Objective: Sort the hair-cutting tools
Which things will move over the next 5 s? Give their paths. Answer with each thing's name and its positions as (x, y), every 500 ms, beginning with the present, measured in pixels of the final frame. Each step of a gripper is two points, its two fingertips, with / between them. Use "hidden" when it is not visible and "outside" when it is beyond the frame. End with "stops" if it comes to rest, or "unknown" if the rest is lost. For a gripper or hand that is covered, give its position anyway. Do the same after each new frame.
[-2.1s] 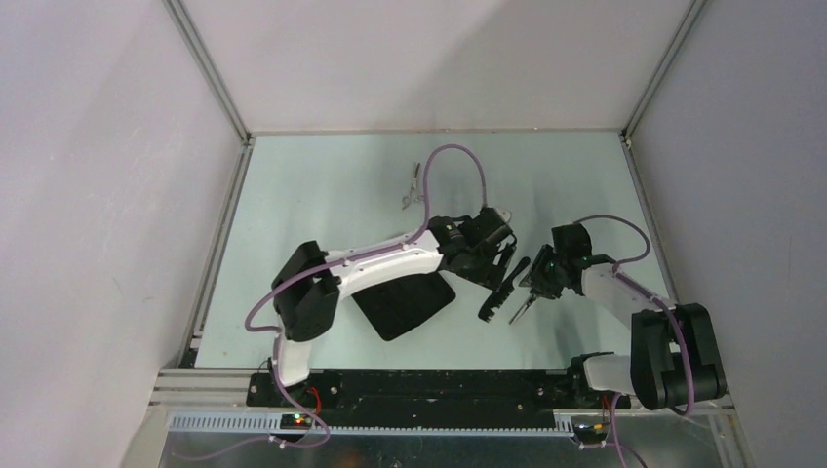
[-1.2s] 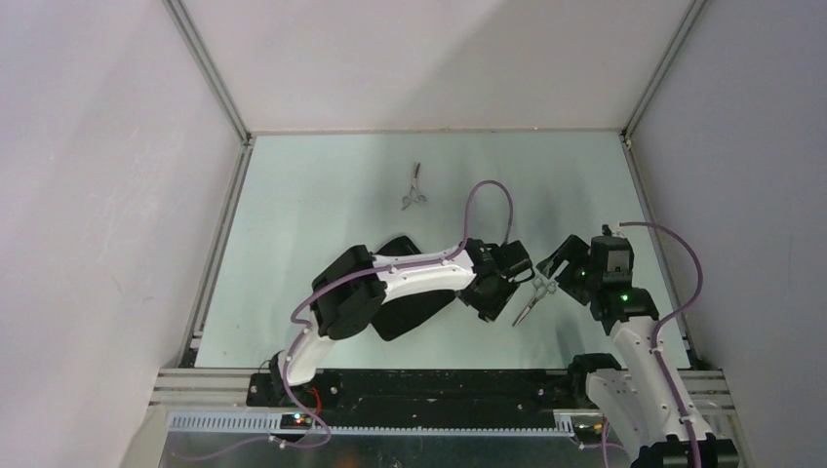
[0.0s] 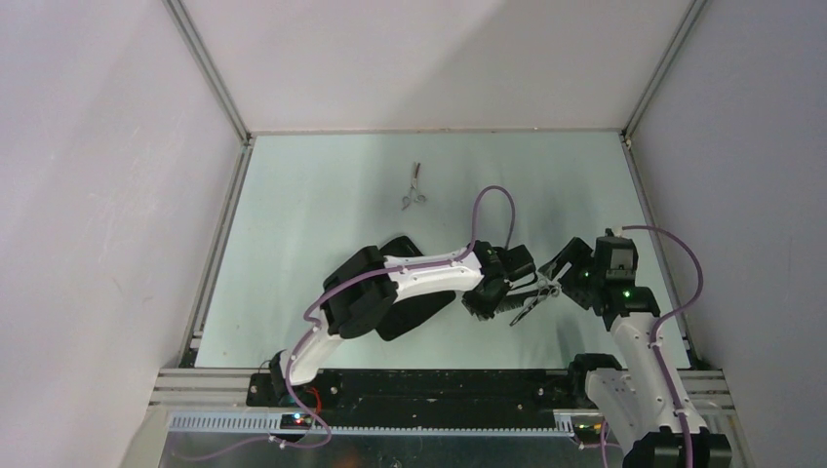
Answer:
silver scissors: (535, 301) (534, 303) (535, 306) (546, 315) stops
robot's left gripper: (475, 314)/(481, 318) (454, 316)/(458, 318) (446, 304)/(471, 318) (465, 290)/(489, 307) (463, 291)/(486, 306) (454, 297)/(479, 311) (386, 250)/(419, 251) (287, 251)/(325, 240) (276, 256)/(315, 245) stops
robot's right gripper: (541, 269)/(563, 288) (523, 272)/(544, 290) (513, 279)/(533, 294) (523, 283)/(539, 300) (507, 271)/(521, 285) (508, 274)/(525, 285) (507, 278)/(524, 281) (505, 285)/(518, 285) (505, 285)/(509, 285) (491, 281)/(491, 281) (494, 290)/(508, 288)

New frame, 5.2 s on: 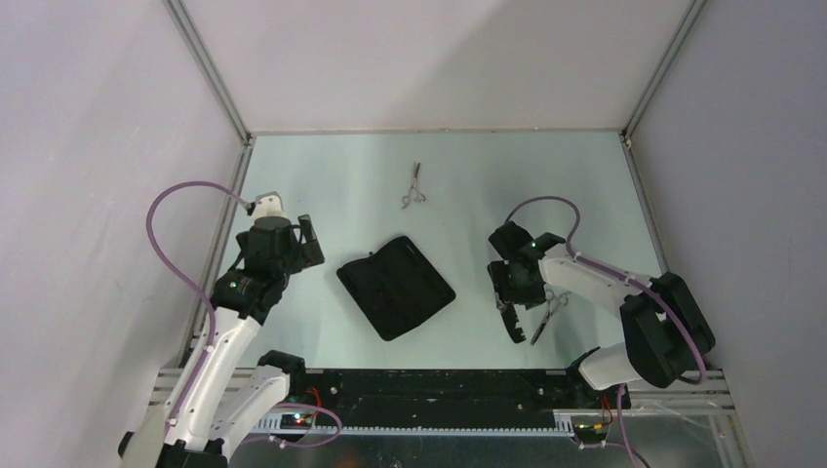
black comb: (510, 309) (510, 309) (510, 309) (510, 309) (507, 309) (505, 308) (503, 308) (494, 306) (486, 304) stops
robot's left gripper: (273, 256)/(312, 245) (273, 256)/(312, 245) (272, 256)/(312, 245) (272, 256)/(312, 245) (273, 254)/(312, 243) (274, 254)/(313, 243) (279, 255)/(318, 244) (340, 251)/(371, 241) (379, 263)/(413, 259) (423, 280)/(454, 296) (444, 310)/(464, 325)
robot's right gripper: (503, 309)/(525, 307) (504, 332)/(531, 332) (502, 338)/(526, 339) (504, 340)/(521, 340) (503, 341)/(519, 341) (503, 342)/(514, 341) (500, 339)/(510, 338) (499, 335)/(499, 335) (497, 318)/(517, 320) (518, 274)/(550, 290) (523, 250)/(550, 269)

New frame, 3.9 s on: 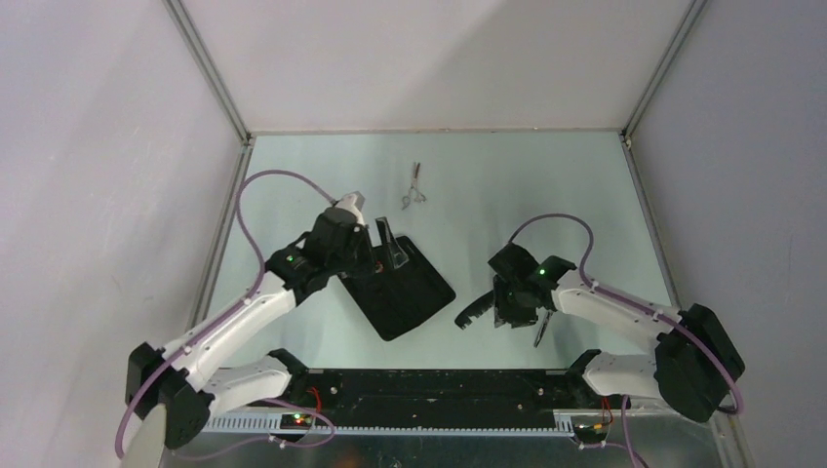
robot's left gripper: (373, 263)/(406, 257) (418, 276)/(450, 290) (442, 307)/(464, 323) (449, 318)/(467, 332) (454, 321)/(466, 331) (456, 323)/(464, 330) (457, 329)/(458, 330) (452, 322)/(468, 334) (461, 311)/(469, 318) (457, 318)/(458, 319) (457, 319)/(458, 319)
robot's right gripper: (497, 323)/(512, 324) (515, 281)/(547, 295) (523, 250)/(551, 269) (521, 254)/(547, 273) (519, 256)/(544, 274) (511, 268)/(533, 288) (506, 270)/(524, 290) (512, 271)/(531, 290) (516, 282)/(536, 302) (517, 294)/(541, 312) (518, 281)/(545, 296)

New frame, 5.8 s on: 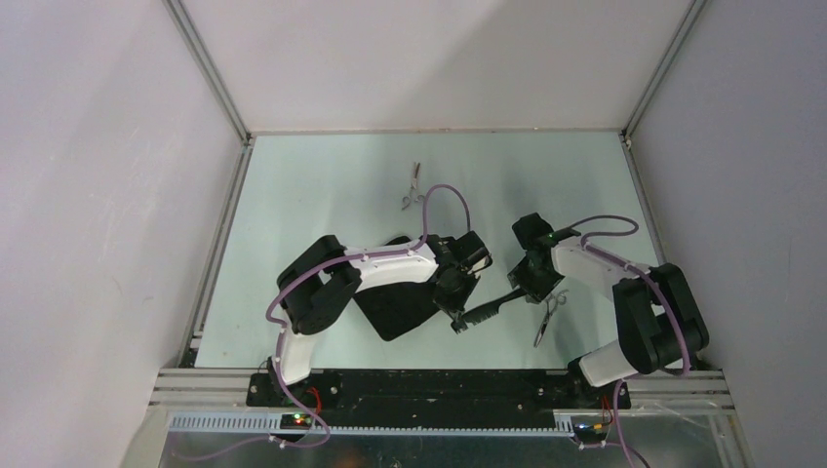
robot's left gripper: (458, 319)/(458, 320) (458, 319)/(458, 320) (455, 319)/(462, 323) (451, 313)/(460, 317) (451, 326)/(453, 327) (453, 336)/(454, 336) (457, 339)/(457, 339) (453, 321)/(460, 324) (456, 328)/(458, 329) stops
robot's right gripper: (516, 287)/(529, 299) (516, 287)/(524, 295) (516, 284)/(516, 284) (512, 277)/(517, 282) (500, 283)/(517, 297) (501, 293)/(517, 307) (502, 298)/(516, 310) (503, 294)/(517, 306) (507, 293)/(520, 305) (509, 293)/(521, 304) (503, 290)/(515, 300)

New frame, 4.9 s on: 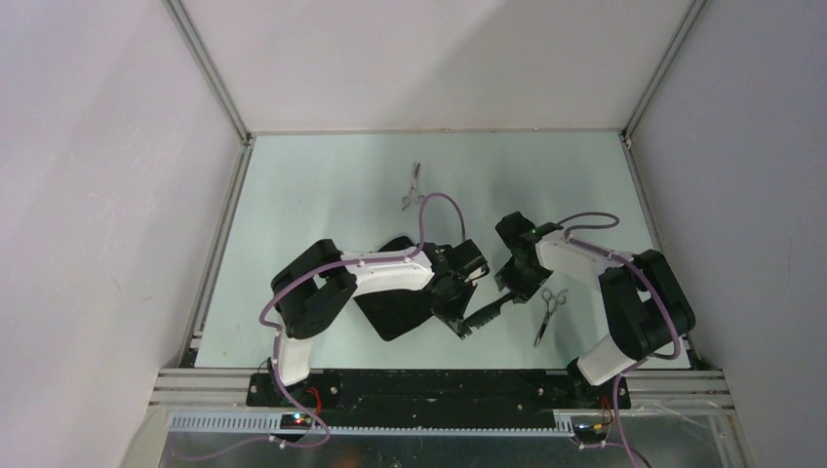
robot's left gripper: (457, 329)/(458, 330) (458, 330)/(459, 331) (458, 331)/(459, 331) (458, 331)/(459, 332) (459, 332)/(460, 332) (458, 332)/(460, 332) (458, 332)/(460, 332) (457, 331)/(459, 331) (454, 329)/(457, 330) (437, 313)/(456, 319) (450, 297)/(480, 310)
robot's right gripper: (503, 290)/(515, 300) (501, 290)/(512, 299) (494, 293)/(502, 298) (496, 296)/(496, 296) (497, 293)/(499, 295) (484, 293)/(501, 305) (479, 295)/(496, 306) (476, 295)/(492, 304) (479, 295)/(480, 296) (477, 280)/(489, 286) (510, 262)/(542, 278)

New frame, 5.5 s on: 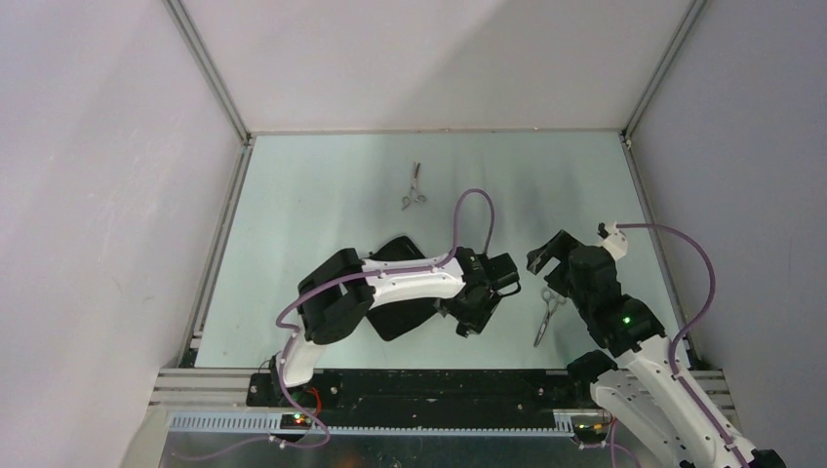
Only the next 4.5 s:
black comb: (478, 304) (483, 306) (488, 308) (492, 310) stops
robot's left gripper: (447, 315)/(471, 330) (450, 325)/(470, 338) (455, 329)/(464, 335) (454, 332)/(460, 336) (454, 331)/(463, 336) (455, 318)/(466, 324) (457, 323)/(463, 326) (458, 329)/(463, 330) (460, 332)/(465, 332) (441, 304)/(462, 310)
robot's right gripper: (530, 254)/(560, 273) (529, 258)/(559, 278) (523, 261)/(552, 279) (504, 277)/(527, 297) (511, 272)/(531, 293) (514, 272)/(533, 291) (516, 276)/(536, 296) (518, 287)/(540, 307) stops

